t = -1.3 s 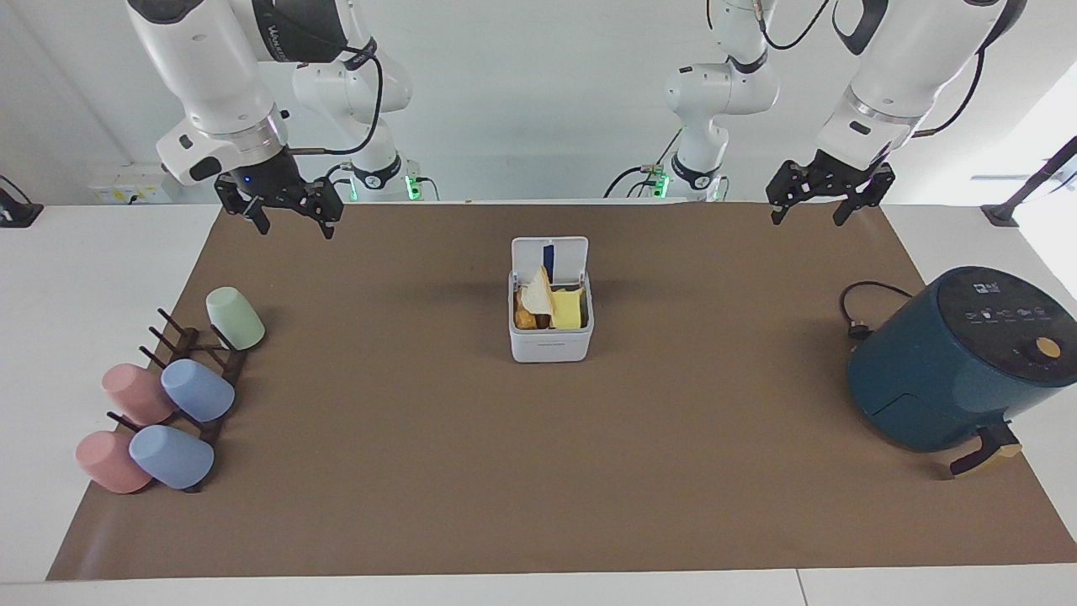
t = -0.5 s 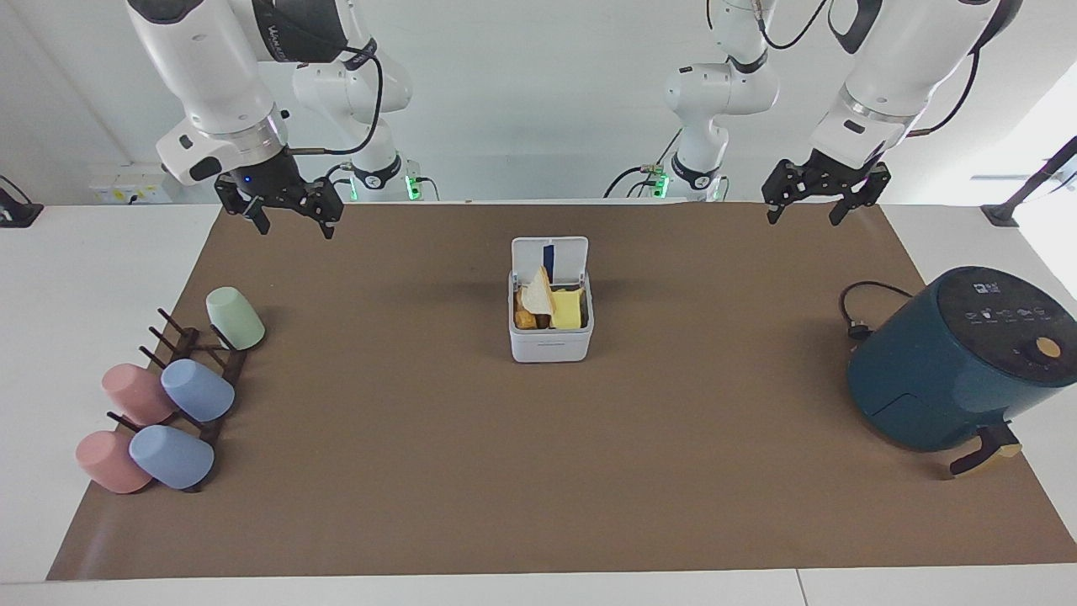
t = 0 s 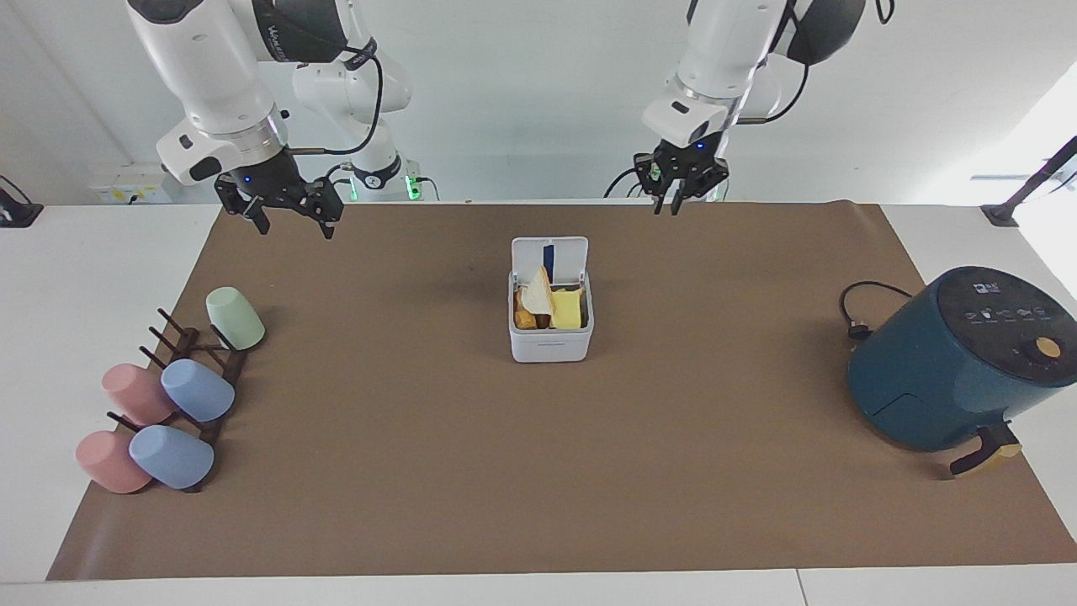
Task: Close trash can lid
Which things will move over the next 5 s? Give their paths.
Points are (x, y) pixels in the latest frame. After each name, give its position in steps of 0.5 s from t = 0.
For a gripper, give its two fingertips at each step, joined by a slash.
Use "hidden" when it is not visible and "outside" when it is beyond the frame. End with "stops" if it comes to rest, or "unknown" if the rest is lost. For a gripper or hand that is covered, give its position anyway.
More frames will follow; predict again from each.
white trash can lid: (549, 259) (549, 259) (549, 259) (549, 262) (549, 270) (550, 281) (550, 290) stops
robot's left gripper: (657, 212)/(674, 212) (569, 218)/(569, 218) (560, 230)/(561, 230) (555, 242)/(555, 242) (560, 260)/(561, 260) (556, 287)/(556, 287) (559, 302)/(560, 302) (556, 314)/(557, 314) stops

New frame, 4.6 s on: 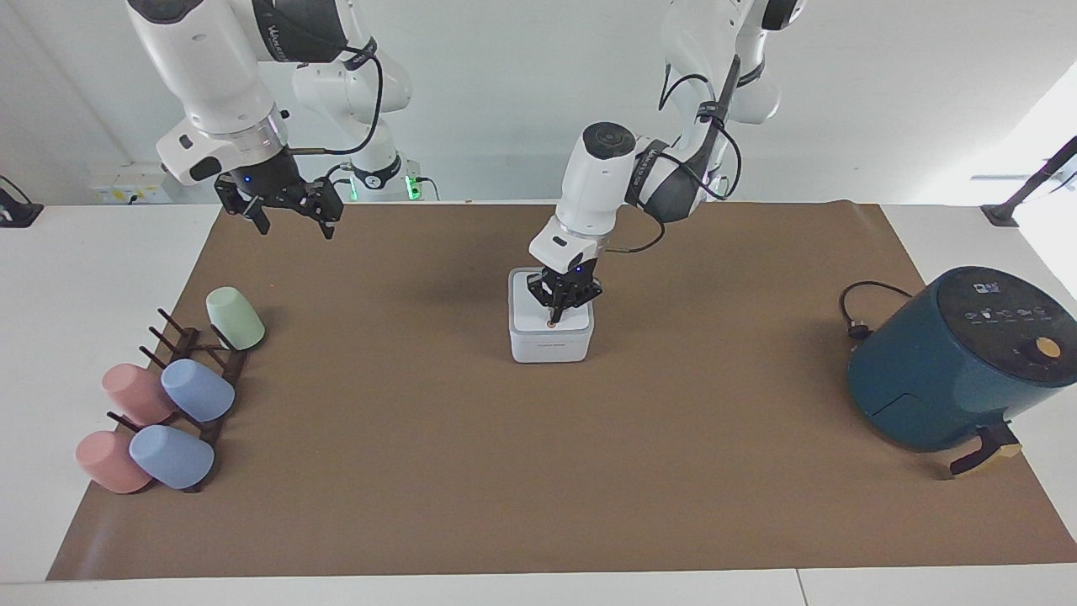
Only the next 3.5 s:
robot's left gripper: (554, 322)/(555, 322) (554, 322)/(555, 322) (563, 320)/(564, 320) (597, 309)/(597, 309) (673, 279)/(696, 278) (784, 235)/(840, 235) (801, 205)/(859, 204) (792, 216)/(848, 214)

